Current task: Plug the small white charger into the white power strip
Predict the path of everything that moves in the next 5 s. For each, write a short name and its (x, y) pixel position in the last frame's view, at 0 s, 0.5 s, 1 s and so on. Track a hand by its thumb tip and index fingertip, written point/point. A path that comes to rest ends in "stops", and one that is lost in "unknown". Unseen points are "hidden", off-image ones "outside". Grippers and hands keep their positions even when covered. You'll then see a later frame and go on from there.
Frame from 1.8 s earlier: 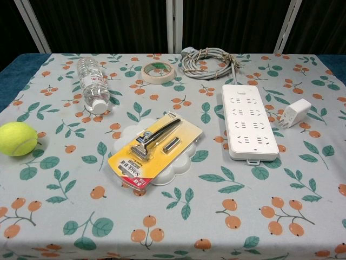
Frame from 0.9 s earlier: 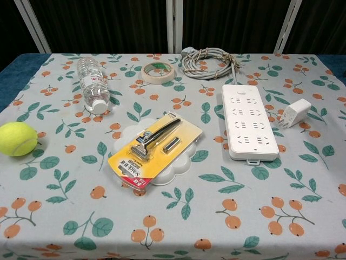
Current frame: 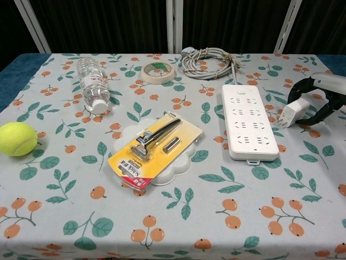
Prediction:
small white charger: (294, 113) (300, 103) (322, 98) (337, 95) (321, 99) (315, 103) (314, 101) stops
black and silver robot hand: (296, 122)/(289, 104) (305, 111)/(299, 92) (328, 104)/(322, 85) (344, 98)/(336, 81) (334, 100)/(317, 87) (325, 103)/(310, 89) (323, 99)/(317, 85) (329, 100)/(321, 78) (333, 104)/(322, 80) (326, 108)/(317, 88) (317, 105)/(313, 89)

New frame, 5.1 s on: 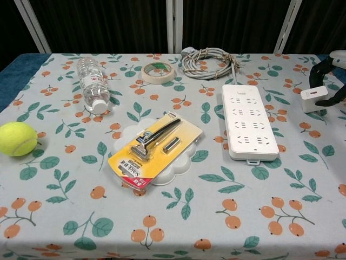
small white charger: (315, 99) (279, 81) (255, 81) (247, 87) (246, 88) (249, 89) (247, 90) (249, 91) (245, 88) stops
black and silver robot hand: (316, 103)/(312, 88) (280, 86)/(280, 70) (256, 84)/(258, 70) (247, 90)/(250, 76) (246, 91)/(248, 77) (250, 93)/(253, 79) (248, 96)/(250, 81) (249, 97)/(251, 82) (256, 90)/(246, 76) (265, 69)/(255, 59) (249, 52)/(243, 46)

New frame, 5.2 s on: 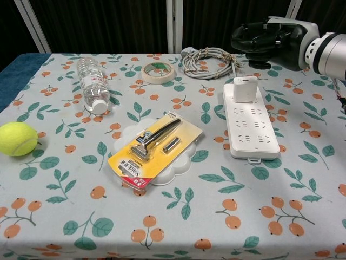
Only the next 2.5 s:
black and silver robot hand: (236, 47)/(232, 42) (225, 51)/(222, 46) (224, 54)/(222, 50) (227, 56)/(224, 51) (232, 48)/(230, 44) (265, 41)/(262, 39)

